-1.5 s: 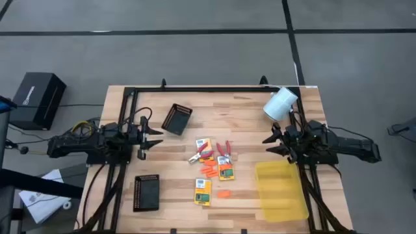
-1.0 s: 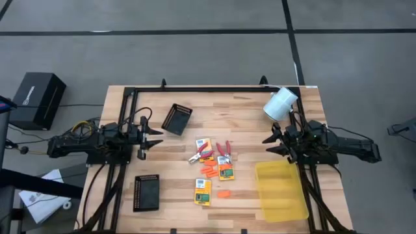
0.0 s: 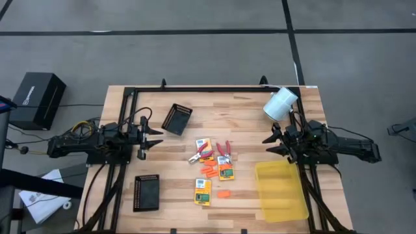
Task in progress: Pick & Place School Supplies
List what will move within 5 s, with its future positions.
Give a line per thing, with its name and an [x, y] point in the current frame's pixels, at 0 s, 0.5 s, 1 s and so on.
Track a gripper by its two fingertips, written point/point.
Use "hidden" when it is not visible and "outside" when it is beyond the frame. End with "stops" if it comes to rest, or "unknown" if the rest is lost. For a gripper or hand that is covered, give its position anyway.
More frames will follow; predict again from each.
robot's left gripper: [164, 133]/[164, 140] [164, 133]/[164, 140] [164, 133]/[164, 140] [163, 133]/[163, 139] [162, 131]/[162, 137] [161, 129]/[161, 135] [171, 131]/[172, 137] [186, 131]/[187, 137] [199, 132]/[200, 137] [202, 135]/[203, 140] [199, 142]/[201, 147]
robot's right gripper: [265, 149]/[262, 143] [265, 149]/[262, 143] [265, 149]/[262, 143] [265, 149]/[262, 142] [265, 147]/[262, 140] [263, 140]/[262, 132] [263, 132]/[263, 125] [256, 129]/[257, 123] [244, 127]/[245, 121] [235, 125]/[236, 118] [235, 124]/[236, 117]

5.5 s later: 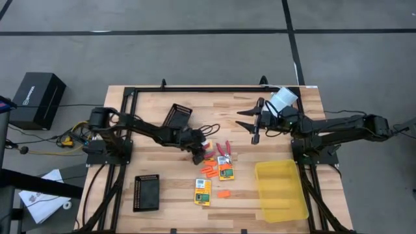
pink-handled pliers: [201, 155] [202, 152] [199, 145] [192, 124] [181, 116] [179, 114] [179, 116] stops
robot's left gripper: [203, 146]/[205, 151] [204, 145]/[206, 149] [208, 143]/[208, 144] [195, 111]/[195, 112] [184, 105]/[185, 106] [179, 108]/[180, 109] [178, 109]/[181, 111] [178, 105]/[183, 109] [189, 109]/[192, 115] [204, 131]/[204, 138] [218, 135]/[217, 141]

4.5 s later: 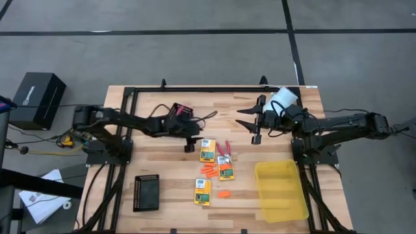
pink-handled pliers: [225, 152] [225, 152] [225, 152] [225, 152] [227, 151] [226, 145] [226, 123] [200, 102] [182, 116] [178, 117] [181, 119]
robot's left gripper: [204, 131]/[204, 138] [218, 135]/[217, 141] [219, 140]/[218, 147] [222, 146]/[220, 152] [222, 147]/[219, 152] [222, 147]/[221, 149] [223, 122]/[223, 123] [196, 106]/[196, 107] [175, 119]/[176, 120] [175, 125]/[175, 125] [178, 127]/[178, 128]
robot's right gripper: [235, 119]/[236, 111] [234, 119]/[235, 110] [250, 109]/[252, 100] [258, 115]/[259, 105] [257, 116]/[258, 106] [257, 116]/[258, 106] [258, 115]/[259, 106] [258, 121]/[259, 111] [259, 126]/[259, 116] stops

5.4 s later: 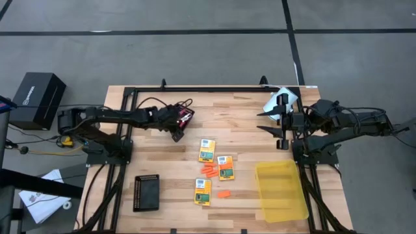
robot's left gripper: [178, 123]/[182, 128] [184, 117]/[188, 123] [196, 139]/[197, 148] [195, 159]/[197, 167] [191, 176]/[192, 184] [188, 182]/[189, 190] stops
robot's right gripper: [256, 126]/[256, 115] [255, 126]/[255, 116] [242, 139]/[241, 131] [225, 172]/[223, 164] [218, 187]/[217, 179] [222, 181]/[223, 174] [227, 181]/[227, 174] [229, 181]/[230, 174] [228, 179]/[229, 173] [228, 175]/[228, 175] [223, 179]/[223, 179]

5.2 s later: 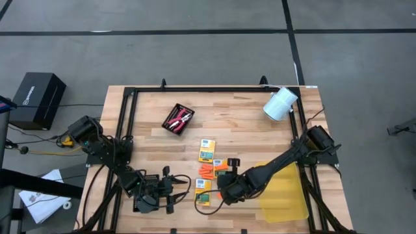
yellow blister pack: [221, 170] hidden hidden [263, 177] [273, 176] [279, 177] [274, 183] stops
robot's left gripper: [188, 183]/[189, 192] [188, 184]/[189, 192] [188, 184]/[189, 193] [188, 184]/[189, 193] [188, 184]/[189, 193] [188, 184]/[189, 193] [188, 184]/[189, 193] [190, 178]/[191, 187] [192, 176]/[193, 183] [196, 192]/[196, 201] [203, 199]/[203, 208]
robot's right gripper: [223, 177]/[223, 177] [229, 170]/[229, 170] [248, 164]/[248, 164] [267, 173]/[267, 173] [282, 173]/[282, 173] [285, 177]/[285, 176] [276, 186]/[281, 178] [245, 180]/[247, 172] [235, 181]/[237, 175] [230, 185]/[231, 178] [230, 186]/[231, 180]

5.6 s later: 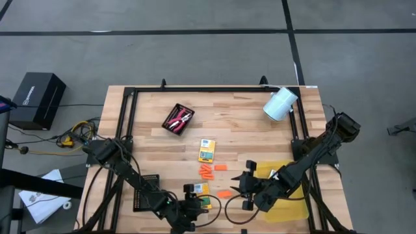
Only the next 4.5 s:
yellow blister pack: [203, 196] [204, 196] [204, 194] [204, 193] [213, 189] [227, 179] [240, 172] [248, 175] [255, 176] [256, 175]
robot's left gripper: [204, 202]/[204, 210] [207, 206]/[207, 214] [204, 198]/[205, 204] [204, 202]/[204, 202] [216, 191]/[216, 191] [230, 179]/[230, 179] [242, 175]/[242, 175] [250, 178]/[250, 178] [254, 177]/[254, 177] [253, 181]/[253, 181]
robot's right gripper: [231, 186]/[231, 180] [230, 186]/[231, 180] [231, 187]/[231, 181] [231, 187]/[231, 181] [234, 177]/[236, 171] [251, 168]/[254, 161] [254, 164]/[257, 157] [255, 163]/[258, 156] [256, 162]/[258, 155] [256, 160]/[260, 152]

